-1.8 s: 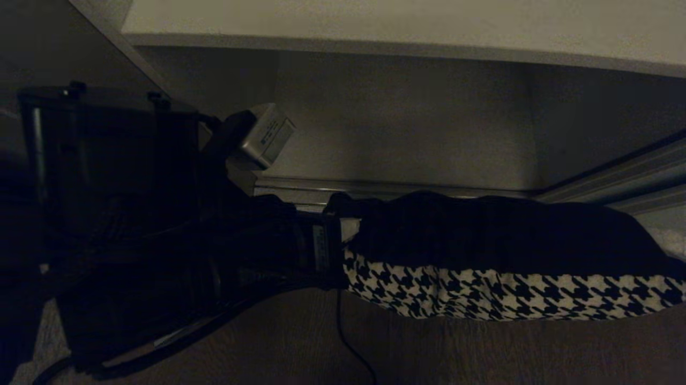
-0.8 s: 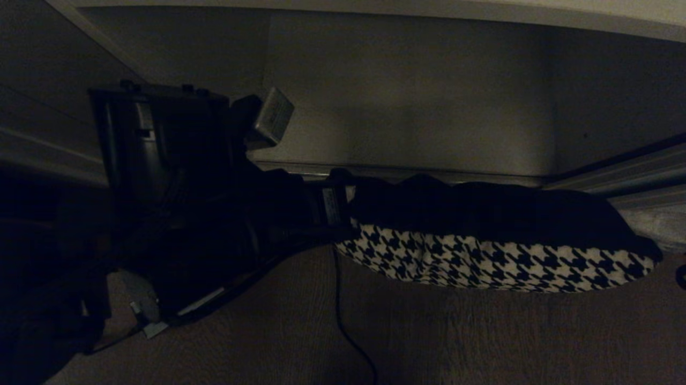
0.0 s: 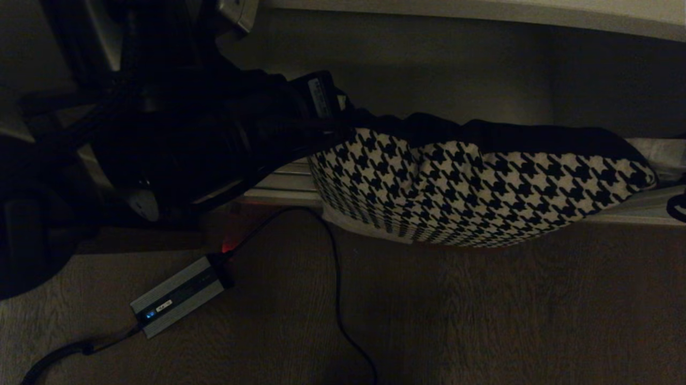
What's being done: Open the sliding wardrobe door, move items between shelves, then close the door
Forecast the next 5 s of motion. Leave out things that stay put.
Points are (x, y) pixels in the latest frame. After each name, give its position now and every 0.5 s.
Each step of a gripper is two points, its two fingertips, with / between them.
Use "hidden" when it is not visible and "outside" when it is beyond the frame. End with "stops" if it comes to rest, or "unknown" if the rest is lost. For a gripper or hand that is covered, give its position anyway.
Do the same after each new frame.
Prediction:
houndstooth patchwork cushion: (469, 180) (487, 172) (490, 158) (480, 138) (477, 137) (477, 140) (480, 142) (478, 135) (482, 137) (489, 158) (491, 140)
robot's left gripper: (339, 108)/(341, 108) (343, 106)/(345, 106) (338, 96)/(340, 96) (330, 77)/(332, 76) (326, 86)/(328, 86) (328, 92)/(330, 92) (335, 98)/(337, 98) (334, 113)/(336, 113) (334, 115)/(336, 115) (333, 127)/(335, 127) (334, 107)/(336, 107)
robot's right gripper: (607, 144)/(607, 145) (628, 140)/(627, 141) (637, 126)/(636, 127) (624, 102)/(623, 103) (611, 107)/(611, 108) (603, 114)/(602, 115) (600, 104)/(600, 105) (601, 94)/(600, 95) (604, 101)/(604, 102) (626, 109)/(625, 110) (644, 93)/(642, 94)

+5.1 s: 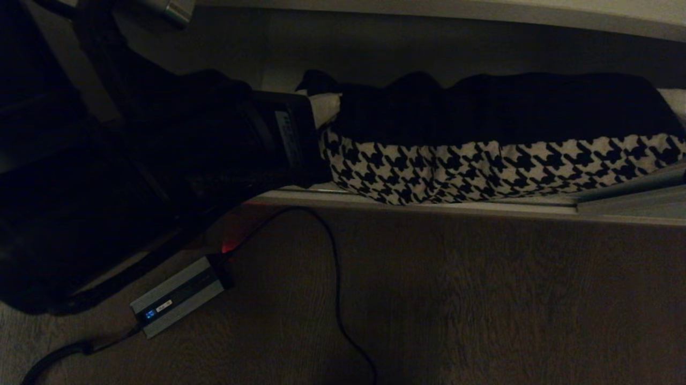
houndstooth patchwork cushion: (491, 137) (486, 146) (488, 145) (490, 144) (483, 136) (481, 137) (487, 145) (478, 151) (459, 155) (449, 154) (439, 153)
robot's left gripper: (334, 108)/(337, 109) (336, 119)/(338, 119) (335, 112)/(337, 113) (332, 106)/(334, 106) (332, 105)/(334, 105) (325, 102)/(328, 102) (326, 123)/(328, 124) (323, 113)/(330, 114) (300, 105)/(359, 118) (320, 139)/(418, 168) (336, 266)/(403, 329)
robot's right gripper: (641, 95)/(639, 97) (621, 95)/(620, 96) (624, 100)/(623, 101) (627, 99)/(625, 100) (612, 95)/(611, 96) (614, 97)/(613, 98) (632, 102)/(630, 103) (635, 101)/(634, 102) (611, 99)/(610, 101) (601, 95)/(600, 96) (607, 96)/(606, 97)

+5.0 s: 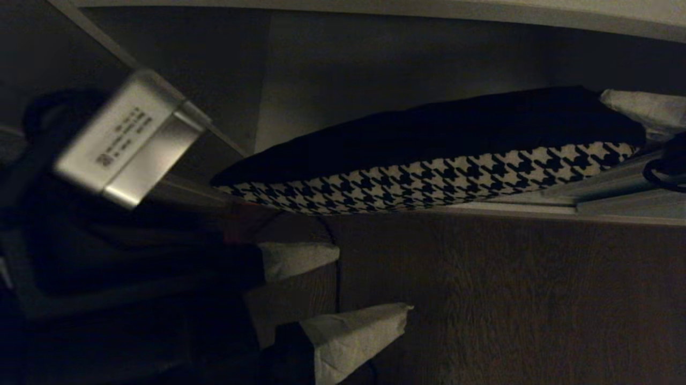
houndstooth patchwork cushion: (439, 153) (457, 156) (453, 158) (450, 156) (450, 155) (445, 148) (440, 140) (440, 140) (441, 140) (444, 130) (447, 118)
robot's left gripper: (336, 266)/(403, 329) (386, 353)/(387, 354) (398, 378)/(399, 379) (408, 322)/(409, 323) (399, 219)/(400, 220) (395, 184)/(396, 185) (397, 185)/(398, 185) (398, 189)/(399, 189) (396, 189)/(397, 189) (392, 179)/(393, 179) (394, 165)/(395, 165)
robot's right gripper: (607, 96)/(606, 97) (636, 83)/(634, 85) (637, 77)/(636, 78) (633, 78)/(632, 80) (627, 84)/(625, 85) (619, 93)/(618, 95) (622, 94)/(621, 95) (634, 97)/(632, 99) (648, 94)/(633, 107) (684, 64)/(623, 116) outside/(643, 99)

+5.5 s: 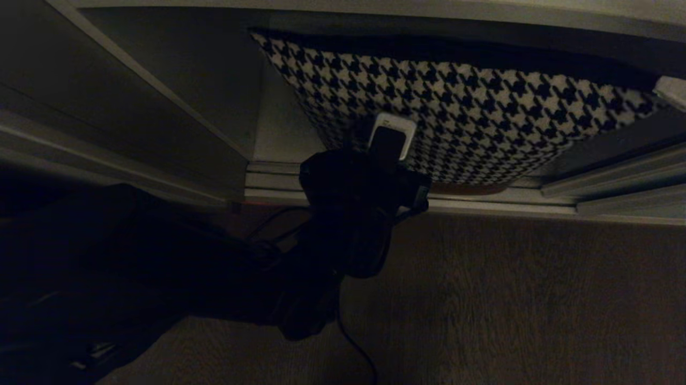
houndstooth patchwork cushion: (450, 107) (454, 83) (431, 77) stops
robot's left gripper: (402, 153)/(403, 153) (410, 122)/(410, 122) (412, 110)/(413, 110) (396, 177)/(397, 177) (311, 172)/(312, 172) (165, 191)/(166, 191) (34, 256)/(35, 256) outside outside outside outside
robot's right gripper: outside/(671, 78) outside outside outside outside outside outside outside outside outside outside

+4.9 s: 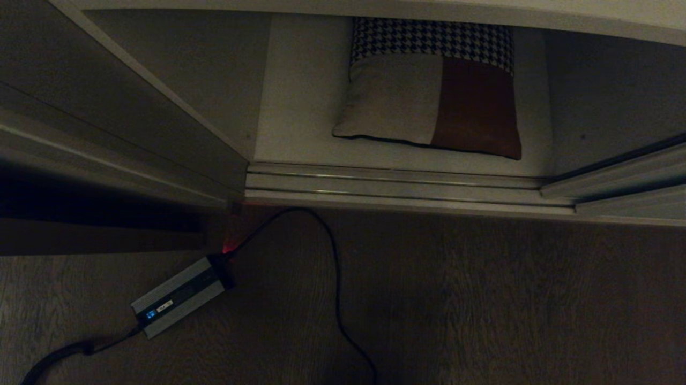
houndstooth patchwork cushion: (431, 77) (431, 77) (431, 77) (431, 77) (431, 77) (431, 77) (431, 77) (431, 77) (423, 103) (416, 128) (410, 151)

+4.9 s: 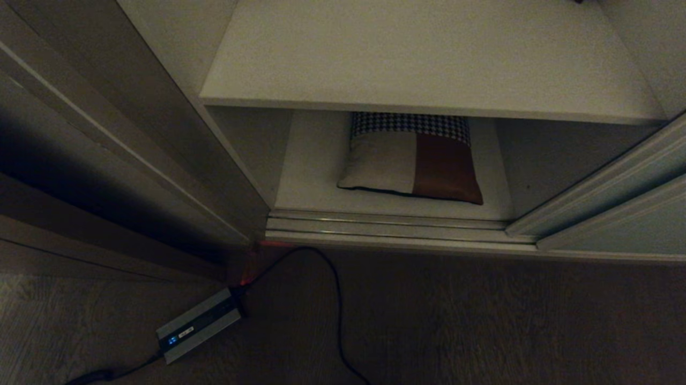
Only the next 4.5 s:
houndstooth patchwork cushion: (411, 149) (407, 168) (404, 186) (403, 190) stops

